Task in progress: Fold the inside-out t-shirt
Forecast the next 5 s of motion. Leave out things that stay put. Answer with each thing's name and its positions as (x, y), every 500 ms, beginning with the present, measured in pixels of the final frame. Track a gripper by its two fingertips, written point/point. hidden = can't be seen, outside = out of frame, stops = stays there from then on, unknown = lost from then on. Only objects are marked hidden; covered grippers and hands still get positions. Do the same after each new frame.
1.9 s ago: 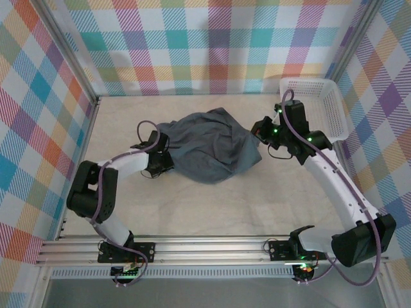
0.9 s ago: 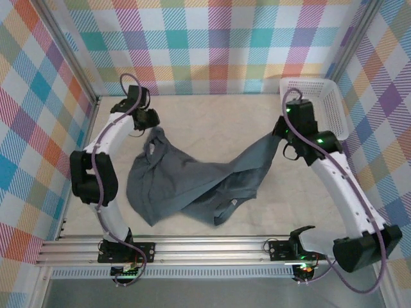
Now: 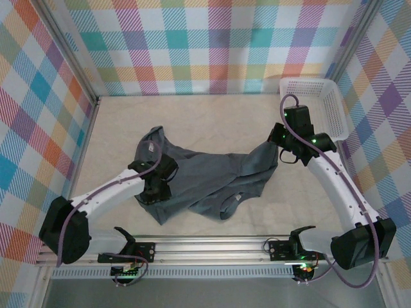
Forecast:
dark gray t-shirt: (202, 178) (202, 178) (202, 178) (202, 178) (202, 178) (204, 176) (209, 154) (204, 98) (214, 111) (223, 100) (220, 99)
robot's left gripper: (154, 200)/(162, 198) (155, 203)/(163, 201) (154, 204)/(155, 203) (151, 207)/(156, 206) (152, 204)/(156, 203) (154, 205)/(154, 205) (120, 111)/(121, 111) (51, 47)/(52, 47) (89, 43)/(90, 43) (79, 37)/(79, 37) (46, 29)/(46, 29)
robot's right gripper: (277, 134)/(277, 134) (276, 134)/(276, 134) (276, 133)/(276, 133) (275, 133)/(275, 133) (275, 133)/(275, 133) (275, 133)/(275, 133) (305, 78)/(305, 78) (394, 7)/(394, 7) outside outside outside

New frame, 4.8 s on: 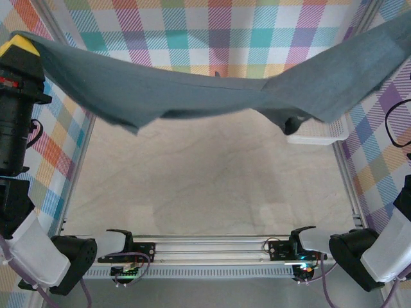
dark gray t-shirt: (222, 87) (218, 117) (223, 77) (221, 118) (221, 143) (222, 155) (222, 155) (223, 157) (229, 165) stops
robot's left gripper: (26, 34)/(26, 34) (89, 21)/(89, 21) (75, 3)/(75, 3) (146, 132)/(146, 132) (128, 149)/(135, 144) (141, 113)/(153, 107) (149, 131)/(158, 127) (157, 128)/(157, 128) (156, 168)/(162, 167) (148, 152)/(156, 148) (161, 158)/(165, 157)
robot's right gripper: outside outside outside (269, 125)/(269, 125) (308, 160)/(310, 165) (271, 93)/(281, 99) (242, 134)/(253, 138) (251, 154)/(251, 154) (258, 172)/(265, 175) (233, 127)/(241, 129) (230, 123)/(238, 124)

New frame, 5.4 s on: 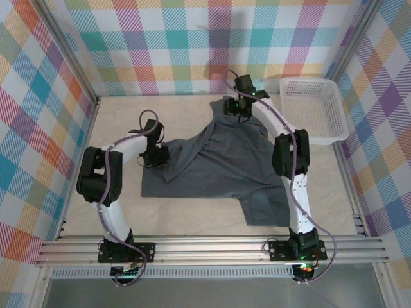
dark gray t-shirt: (229, 166) (229, 166) (229, 168) (229, 173) (229, 173) (229, 174) stops
robot's left gripper: (163, 164)/(163, 164) (159, 149)/(159, 149) (146, 153)/(146, 153) (148, 159)/(148, 159) (148, 161)/(148, 161) (148, 163)/(149, 163) (149, 165)/(150, 165) stops
robot's right gripper: (226, 111)/(238, 112) (222, 110)/(232, 113) (235, 135)/(235, 135) (234, 117)/(242, 119) (231, 118)/(241, 118) (233, 132)/(233, 132) (232, 157)/(238, 157) (237, 133)/(243, 134) (242, 139)/(250, 139) (257, 167)/(264, 167) (227, 135)/(240, 135)

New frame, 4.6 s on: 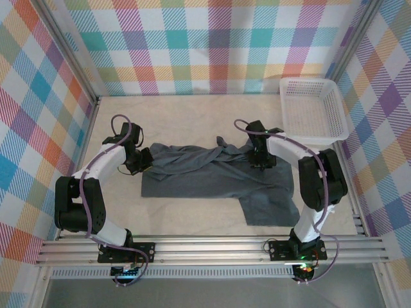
dark gray t-shirt: (230, 176) (230, 177) (230, 178) (230, 178) (230, 178) (230, 178) (230, 178) (219, 136) (211, 107) (215, 132) (209, 146)
robot's left gripper: (149, 167)/(149, 167) (149, 167)/(149, 167) (150, 167)/(150, 167) (152, 168)/(152, 168) (152, 168)/(152, 168) (152, 168)/(152, 168) (150, 155)/(150, 155) (85, 67)/(85, 67) (39, 55)/(39, 54) (97, 66)/(97, 66) (119, 96)/(129, 86)
robot's right gripper: (256, 166)/(263, 166) (226, 139)/(238, 139) (235, 159)/(235, 159) (237, 162)/(245, 163) (234, 167)/(245, 169) (233, 171)/(241, 174) (244, 156)/(244, 156) (316, 49)/(316, 49) outside outside (257, 47)/(275, 44)

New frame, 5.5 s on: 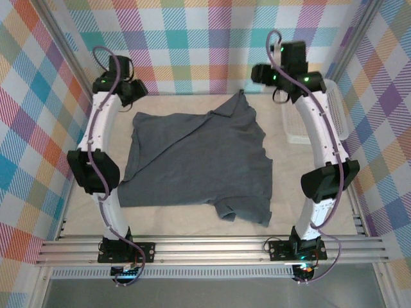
robot's left gripper: (129, 98)/(140, 92) (127, 125)/(137, 121) (133, 121)/(139, 116) (135, 111)/(135, 111) (124, 100)/(127, 95) (123, 107)/(130, 98) (126, 145)/(136, 136) (120, 177)/(131, 168) (123, 209)/(133, 200) (131, 199)/(134, 196) (125, 187)/(132, 180)
robot's right gripper: (256, 73)/(270, 74) (250, 142)/(258, 145) (248, 142)/(256, 145) (252, 144)/(258, 146) (261, 143)/(267, 145) (264, 141)/(275, 146) (260, 198)/(269, 204) (265, 194)/(265, 194) (276, 183)/(276, 183) stops

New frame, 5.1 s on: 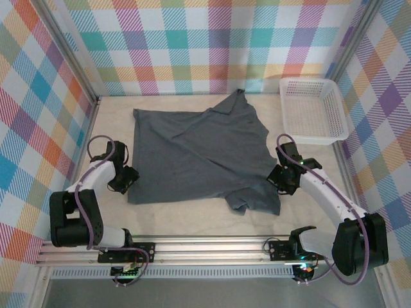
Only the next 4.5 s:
robot's left gripper: (127, 188)/(133, 181) (129, 181)/(129, 181) (129, 176)/(135, 169) (129, 200)/(134, 193) (130, 193)/(134, 188) (132, 186)/(133, 184) (126, 198)/(126, 198) (125, 200)/(126, 200) (129, 174)/(129, 174) (130, 174)/(130, 174)
robot's right gripper: (276, 184)/(276, 184) (277, 184)/(277, 184) (277, 184)/(277, 184) (275, 185)/(275, 185) (275, 184)/(275, 184) (275, 184)/(275, 184) (281, 199)/(281, 199) (282, 200)/(282, 200) (281, 171)/(281, 171) (281, 165)/(282, 165)

